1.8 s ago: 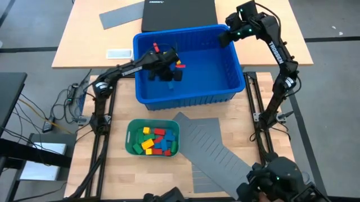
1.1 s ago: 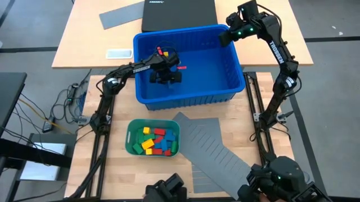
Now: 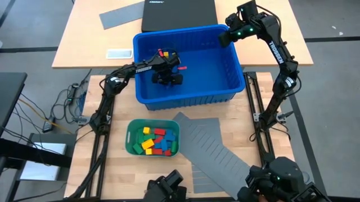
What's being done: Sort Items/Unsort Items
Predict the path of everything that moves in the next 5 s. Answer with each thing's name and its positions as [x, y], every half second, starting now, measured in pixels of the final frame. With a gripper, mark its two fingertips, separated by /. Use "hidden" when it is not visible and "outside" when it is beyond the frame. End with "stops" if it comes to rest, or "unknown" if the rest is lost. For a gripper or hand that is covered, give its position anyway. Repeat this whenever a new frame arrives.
blue block: [170, 85] hidden hidden hidden hidden [170, 137] stops
robot's left gripper: [168, 85]/[173, 86] [170, 84]/[171, 84] [175, 76]/[176, 77] [168, 115]/[169, 116] [164, 117]/[168, 122] [168, 92]/[171, 95] [173, 55]/[173, 55] [166, 54]/[166, 54] [164, 53]/[164, 53] [166, 62]/[166, 62] [166, 54]/[166, 54]
robot's right gripper: [219, 39]/[219, 39] [218, 40]/[218, 40] [218, 39]/[218, 39] [217, 38]/[217, 38] [216, 38]/[216, 38] [216, 38]/[216, 38] [216, 38]/[216, 38] [212, 43]/[212, 43] stops

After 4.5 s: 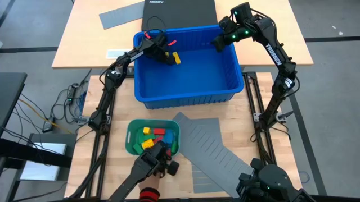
robot's left gripper: [166, 62]/[166, 62] [166, 54]/[166, 54] [166, 53]/[167, 53] [168, 59]/[168, 59] [166, 52]/[166, 52] [167, 55]/[167, 55] [176, 60]/[176, 60] [169, 54]/[172, 55] [165, 54]/[171, 57] [167, 55]/[173, 58] [168, 56]/[171, 57]

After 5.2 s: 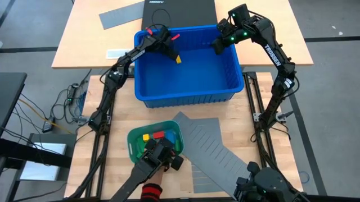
robot's left gripper: [168, 53]/[171, 54] [171, 48]/[175, 50] [167, 87]/[171, 90] [157, 121]/[160, 124] [156, 132]/[161, 138] [167, 88]/[172, 91] [176, 54]/[182, 55] [181, 54]/[187, 57] [181, 59]/[181, 59] [176, 59]/[176, 59] [180, 56]/[180, 56]
robot's right gripper: [210, 46]/[210, 46] [208, 42]/[208, 42] [207, 41]/[207, 41] [207, 42]/[207, 42] [207, 42]/[207, 42] [207, 43]/[207, 43] [205, 42]/[205, 42] [201, 42]/[201, 42] [199, 45]/[199, 45] stops

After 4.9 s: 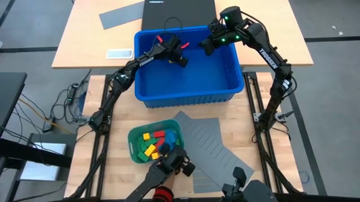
long yellow block: [174, 59] [175, 61] [178, 66] [179, 67] [180, 68] [181, 69] [182, 70] [182, 70] [182, 71] [182, 70] [183, 62]
robot's left gripper: [180, 60]/[180, 60] [178, 61]/[178, 61] [184, 68]/[184, 68] [180, 64]/[183, 68] [180, 66]/[183, 71] [181, 68]/[182, 70] [179, 68]/[180, 69] [182, 66]/[185, 71] [181, 67]/[184, 73] [182, 70]/[184, 75] [183, 64]/[184, 68]
robot's right gripper: [198, 45]/[198, 45] [198, 45]/[198, 45] [198, 45]/[198, 45] [198, 45]/[198, 45] [198, 46]/[198, 46] [198, 46]/[198, 46] [198, 46]/[198, 46] [196, 49]/[196, 49] [196, 52]/[196, 52] stops

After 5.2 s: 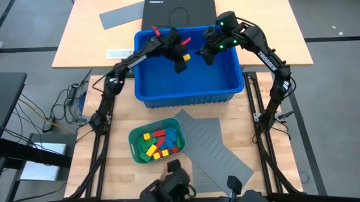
blue block: [173, 135] [173, 135] [173, 135] [173, 135] [173, 135] [173, 135] [171, 135] [167, 136] [164, 137] stops
small yellow cube: [165, 153] [165, 153] [165, 153] [165, 153] [165, 153] [165, 153] [163, 153] [158, 153] [153, 154] [150, 154] [150, 154]
long yellow block: [183, 59] [179, 63] [172, 93] [164, 119] [157, 137] [152, 139] [146, 136] [144, 137] [141, 139] stops
green tub of blocks: [157, 140] [157, 140] [157, 140] [157, 140] [157, 140] [157, 140] [156, 140] [152, 140] [148, 140] stops
robot's left gripper: [183, 58]/[185, 62] [179, 62]/[181, 66] [172, 93]/[172, 98] [164, 119]/[163, 123] [157, 136]/[156, 140] [158, 132]/[158, 139] [143, 148]/[143, 148] [133, 158]/[133, 158] [145, 143]/[145, 143] [155, 111]/[155, 111] [147, 108]/[147, 108]
robot's right gripper: [196, 54]/[196, 54] [201, 47]/[201, 46] [198, 48]/[198, 48] [194, 61]/[194, 61] [194, 66]/[194, 66] [198, 94]/[198, 94] [192, 139]/[192, 139] [185, 142]/[185, 142] [176, 127]/[176, 127] [193, 108]/[193, 108] [215, 107]/[215, 107]

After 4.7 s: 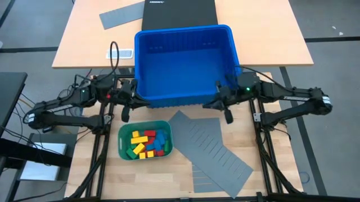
robot's left gripper: [151, 104]/[151, 104] [142, 111]/[142, 111] [138, 115]/[138, 115] [139, 109]/[139, 109] [141, 110]/[141, 110] [143, 114]/[144, 114] [143, 111]/[143, 112] [140, 109]/[140, 109] [137, 105]/[137, 106] stops
robot's right gripper: [202, 107]/[202, 107] [222, 106]/[222, 106] [231, 109]/[231, 109] [226, 104]/[226, 104] [224, 109]/[224, 109] stops

